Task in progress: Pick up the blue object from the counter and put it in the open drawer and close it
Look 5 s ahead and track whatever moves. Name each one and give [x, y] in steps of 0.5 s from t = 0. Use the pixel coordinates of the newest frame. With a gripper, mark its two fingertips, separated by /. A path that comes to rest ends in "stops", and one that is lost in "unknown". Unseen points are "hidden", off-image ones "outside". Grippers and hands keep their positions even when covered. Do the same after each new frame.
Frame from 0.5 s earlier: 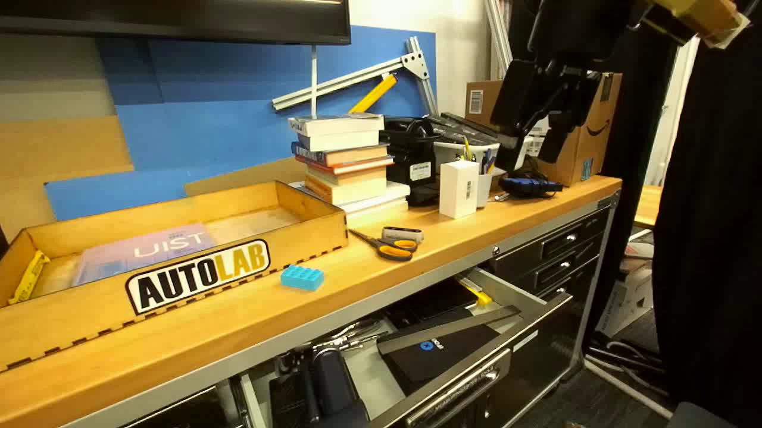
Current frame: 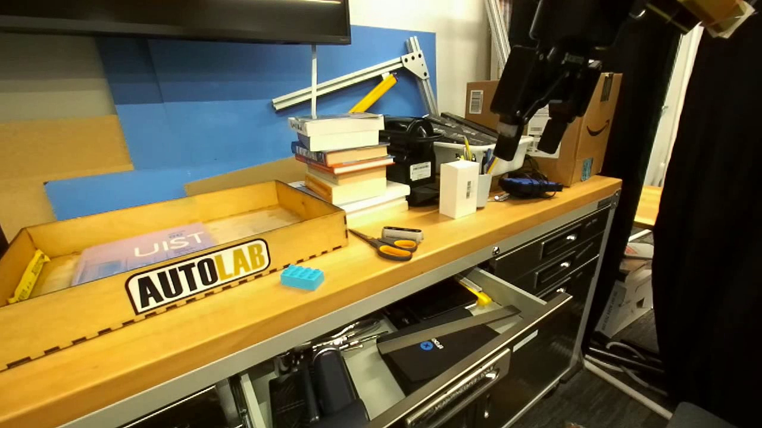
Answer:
blue toy brick: [302, 278] [302, 278] [302, 278] [302, 278] [302, 278] [302, 278] [316, 275] [378, 278] [432, 296] [442, 314] [451, 333]
gripper: [544, 152]/[505, 159] [499, 158]/[464, 170] [403, 184]/[374, 202] [354, 217]/[324, 238] [327, 255]/[293, 281] [320, 274]/[296, 296] [326, 272]/[314, 282] [395, 279]/[385, 289] [447, 294]/[435, 306] [480, 284]/[459, 308] [531, 319]/[512, 345]

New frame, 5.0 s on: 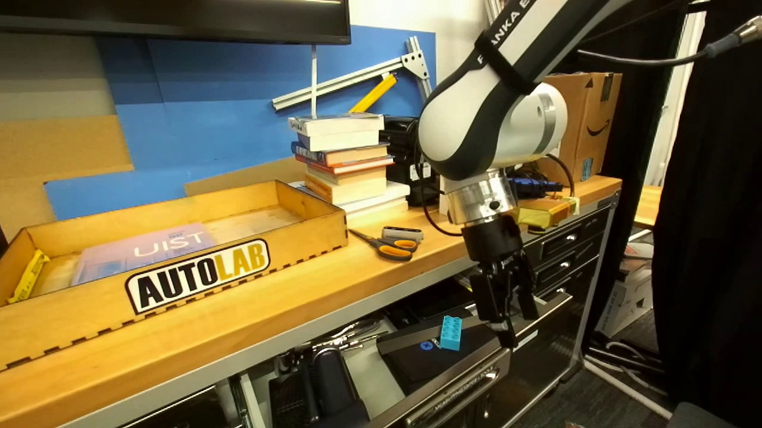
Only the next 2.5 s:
blue toy brick: [451, 333] [438, 323] [426, 314] hidden hidden hidden
black tool drawer with metal handle: [396, 354] [381, 347] [367, 339] [361, 335] [356, 331] [351, 327]
gripper: [531, 319]/[512, 345] [530, 358]/[496, 377] [496, 343]/[451, 349] [468, 319]/[423, 317] [462, 297]/[415, 297] [454, 235]/[406, 244]

